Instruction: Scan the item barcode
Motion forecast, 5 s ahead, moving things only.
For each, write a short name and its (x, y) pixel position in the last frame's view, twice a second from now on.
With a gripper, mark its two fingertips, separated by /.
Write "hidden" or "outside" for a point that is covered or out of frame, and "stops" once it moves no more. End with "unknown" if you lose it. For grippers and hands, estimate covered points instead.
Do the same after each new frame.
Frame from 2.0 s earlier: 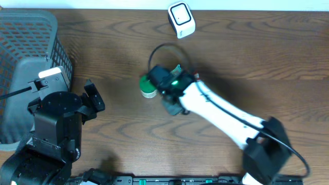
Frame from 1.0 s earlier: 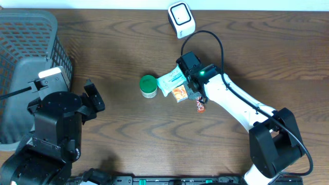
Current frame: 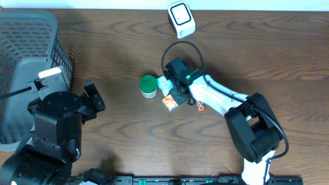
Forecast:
red snack bar: (199, 93) (199, 93) (199, 93) (199, 93) (197, 94) (195, 95) (196, 95) (196, 95) (191, 102) (191, 102) (189, 101)
small orange packet: (172, 101) (169, 105) stops
robot's right gripper: (180, 93)/(180, 93) (181, 89)/(181, 89) (204, 87)/(204, 87) (205, 102)/(205, 102) (189, 104)/(189, 104) (183, 100)/(183, 100) (192, 95)/(192, 95) (192, 102)/(192, 102) (187, 108)/(187, 108) (189, 113)/(190, 112) (191, 120)/(191, 120)

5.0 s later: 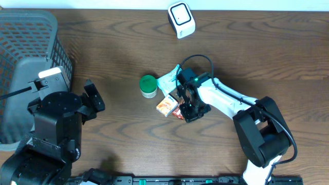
red snack bar: (189, 101) (189, 101) (188, 104) (188, 105) (198, 99) (198, 99) (198, 99) (198, 99) (198, 99) (198, 99) (198, 95)
robot's right gripper: (191, 120)/(191, 120) (183, 101)/(183, 101) (183, 113)/(183, 113) (178, 105)/(180, 104) (175, 104)/(193, 96) (189, 99)/(189, 99) (192, 104)/(193, 103) (187, 105)/(196, 100) (185, 106)/(196, 100) (186, 106)/(191, 103) (180, 111)/(195, 100)

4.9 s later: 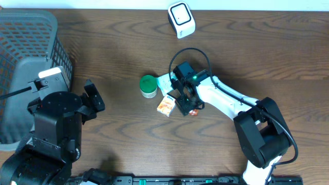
red snack bar: (198, 96) (200, 93) (200, 93) (200, 93) (200, 93) (198, 92) (198, 92) (198, 92) (198, 92) (199, 91) (187, 90)
robot's right gripper: (182, 110)/(193, 102) (178, 109)/(197, 97) (176, 90)/(200, 86) (193, 83)/(213, 90) (194, 86)/(206, 91) (193, 85)/(203, 88) (197, 86)/(220, 88) (193, 83)/(211, 83) (189, 88)/(203, 87) (200, 86)/(200, 86) (183, 86)/(183, 86)

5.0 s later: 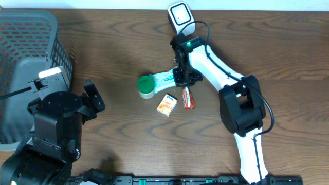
red snack bar: (187, 90) (181, 79) (175, 55) (168, 21) (173, 6) (176, 7) (178, 11) (180, 14) (181, 12) (182, 10) (186, 8)
white jar with green lid: (146, 87) (139, 88) stops
robot's right gripper: (183, 86)/(183, 86) (180, 76)/(180, 76) (171, 47)/(171, 47) (165, 13)/(165, 13) outside outside (179, 13)/(179, 13) (185, 9)/(185, 9) (193, 9)/(193, 9) (192, 5)/(192, 5) (192, 6)/(192, 6)

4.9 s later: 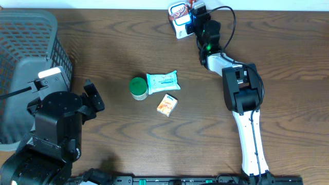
red snack bar: (182, 8) (199, 8) (223, 22) (271, 60) (295, 88) (304, 106) stops
robot's right gripper: (190, 6)/(190, 6) (205, 3)/(205, 3) (224, 4)/(224, 4) (277, 53)/(277, 53) (314, 80)/(314, 80) (308, 100)/(308, 100) (296, 92)/(319, 104) (298, 79)/(322, 91) (298, 68)/(323, 81) (290, 59)/(317, 69) (253, 65)/(278, 72)

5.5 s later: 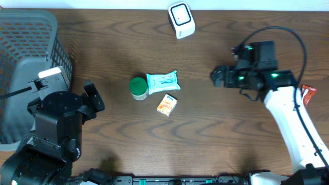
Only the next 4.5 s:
small orange packet: (167, 105) (167, 105) hidden hidden (167, 105) (169, 104) hidden (172, 101) stops
robot's right gripper: (209, 76)/(232, 77) (179, 93)/(201, 90) (158, 110)/(175, 93) (155, 101)/(162, 94) (149, 99)/(155, 93) (153, 111)/(155, 109) (162, 107)/(173, 99) (160, 111)/(180, 97) (155, 97)/(179, 96) (160, 98)/(183, 103)

